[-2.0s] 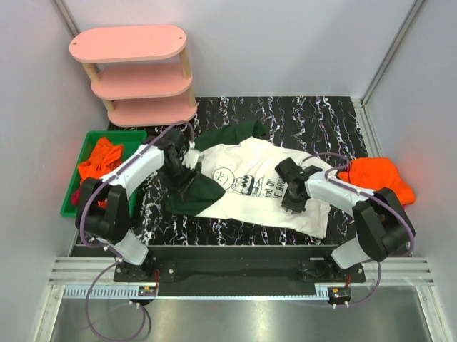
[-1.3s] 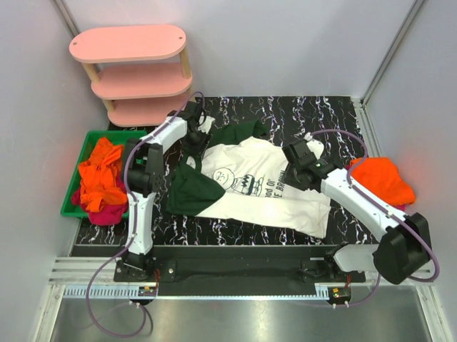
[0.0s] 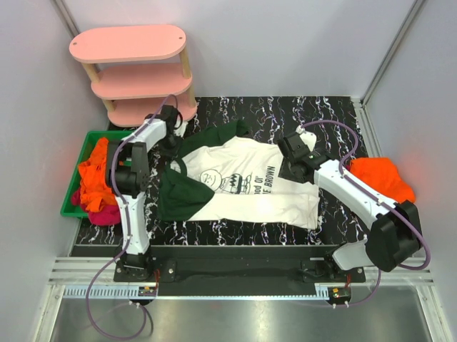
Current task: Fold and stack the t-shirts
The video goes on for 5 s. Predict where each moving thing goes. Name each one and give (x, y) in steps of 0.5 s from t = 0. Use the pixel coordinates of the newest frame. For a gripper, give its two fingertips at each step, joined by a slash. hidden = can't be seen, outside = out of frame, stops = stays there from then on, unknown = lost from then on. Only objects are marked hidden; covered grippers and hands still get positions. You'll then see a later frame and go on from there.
white t-shirt with dark green sleeves: (238, 177) (229, 177) stops
robot's left gripper: (170, 163)/(170, 163) (151, 168)/(165, 171) (162, 153)/(178, 156) (174, 175)/(188, 178) (176, 179)/(189, 182) (177, 181)/(190, 184) (181, 184)/(185, 185) (183, 188)/(184, 188) (193, 198)/(195, 199) (188, 211)/(189, 211) (184, 210)/(185, 210)
robot's right gripper: (283, 174)/(293, 176) (282, 174)/(294, 176) (293, 193)/(297, 194) (303, 209)/(309, 210) (299, 208)/(310, 211) (297, 216)/(306, 218) (305, 220)/(307, 220) (307, 221)/(307, 221) (307, 220)/(307, 220) (307, 220)/(307, 220) (312, 218)/(312, 218)

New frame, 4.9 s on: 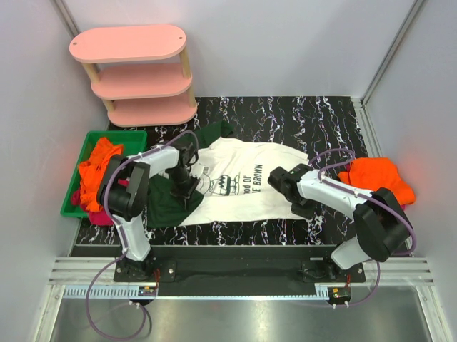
white t-shirt with dark green sleeves: (227, 177) (225, 177) (224, 177) (222, 176) (219, 177) (219, 179) (219, 179) (223, 175) (238, 168) (243, 165) (243, 165)
robot's left gripper: (186, 210)/(186, 211) (182, 210)/(183, 210) (176, 208)/(177, 208) (175, 208)/(176, 208) (176, 186)/(187, 187) (180, 174)/(189, 175) (178, 177)/(186, 178) (178, 182)/(186, 183) (178, 179)/(186, 179) (181, 176)/(189, 177) (190, 190)/(196, 192)
robot's right gripper: (310, 218)/(310, 218) (316, 219)/(316, 219) (319, 218)/(319, 218) (320, 214)/(320, 214) (303, 189)/(322, 196) (286, 174)/(286, 174) (278, 176)/(278, 176) (282, 173)/(282, 173) (298, 155)/(298, 155) (293, 151)/(299, 152) (285, 172)/(291, 173)

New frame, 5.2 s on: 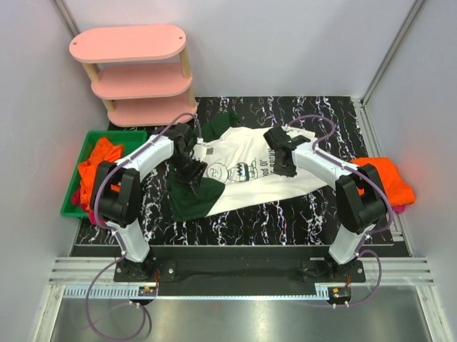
white t-shirt with dark green sleeves: (243, 165) (243, 165) (238, 164) (236, 162) (236, 162) (236, 162) (238, 159) (238, 157) stops
robot's left gripper: (191, 193)/(197, 196) (191, 186)/(192, 187) (181, 181)/(181, 181) (177, 174)/(180, 175) (180, 153)/(188, 156) (189, 184)/(194, 186) (184, 190)/(189, 193) (182, 192)/(187, 194) (168, 181)/(174, 182) (169, 160)/(178, 162) (172, 172)/(180, 173)
robot's right gripper: (282, 174)/(288, 175) (282, 177)/(287, 178) (287, 188)/(292, 189) (288, 192)/(294, 192) (282, 168)/(288, 169) (281, 176)/(287, 177) (288, 170)/(294, 171) (290, 168)/(295, 170) (289, 168)/(295, 170) (266, 157)/(277, 157) (270, 159)/(280, 160)

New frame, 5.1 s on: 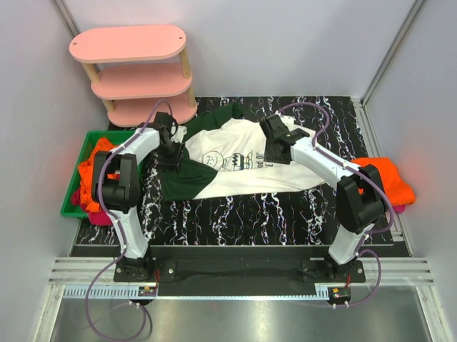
white t-shirt with dark green sleeves: (239, 155) (239, 155) (236, 152) (236, 152) (236, 152) (236, 152) (236, 152) (233, 158) (231, 164) (231, 168) (231, 170)
robot's left gripper: (173, 171)/(179, 172) (175, 165)/(175, 165) (179, 137)/(179, 137) (198, 139)/(198, 139) (188, 140)/(203, 144) (178, 152)/(192, 156) (181, 177)/(193, 181) (177, 189)/(188, 193) (172, 200)/(183, 205) (171, 201)/(182, 205) (171, 183)/(184, 186)
robot's right gripper: (270, 159)/(280, 160) (272, 162)/(281, 162) (272, 164)/(281, 165) (274, 167)/(282, 168) (273, 169)/(284, 169) (275, 170)/(282, 171) (277, 180)/(282, 181) (276, 184)/(281, 185) (276, 195)/(281, 197) (279, 200)/(288, 203) (293, 178)/(303, 180)

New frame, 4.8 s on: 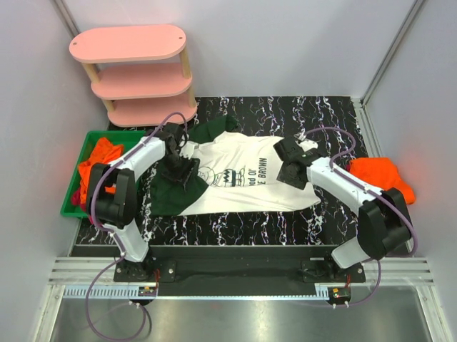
robot's left gripper: (174, 187)/(186, 192) (174, 169)/(186, 171) (172, 176)/(184, 177) (167, 173)/(179, 175) (169, 166)/(182, 167) (170, 171)/(182, 173) (169, 184)/(181, 186) (167, 191)/(179, 193) (164, 190)/(176, 191) (166, 183)/(178, 184) (170, 191)/(181, 193)
robot's right gripper: (284, 180)/(296, 185) (288, 174)/(297, 175) (283, 173)/(291, 174) (290, 176)/(298, 177) (262, 166)/(269, 167) (256, 191)/(263, 191) (256, 195)/(262, 195) (254, 192)/(262, 192) (258, 192)/(266, 193) (277, 187)/(286, 189) (300, 209)/(308, 212)

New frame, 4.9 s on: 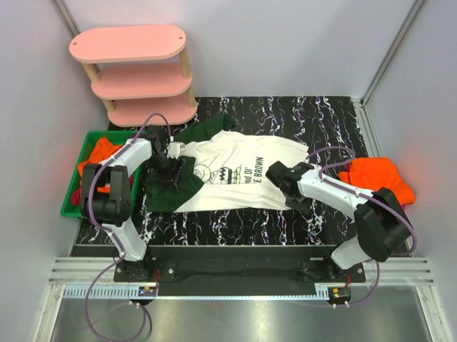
white t-shirt with dark green sleeves: (228, 168) (228, 168) (227, 168) (227, 168) (226, 168) (223, 165) (222, 166) (219, 167) stops
robot's right gripper: (298, 208)/(306, 211) (304, 208)/(312, 211) (299, 197)/(307, 200) (301, 198)/(302, 198) (297, 192)/(297, 192) (306, 179)/(306, 179) (280, 165)/(280, 165) (247, 176)/(247, 176) (243, 179)/(245, 178) (261, 160)/(274, 162) (270, 172)/(280, 174)

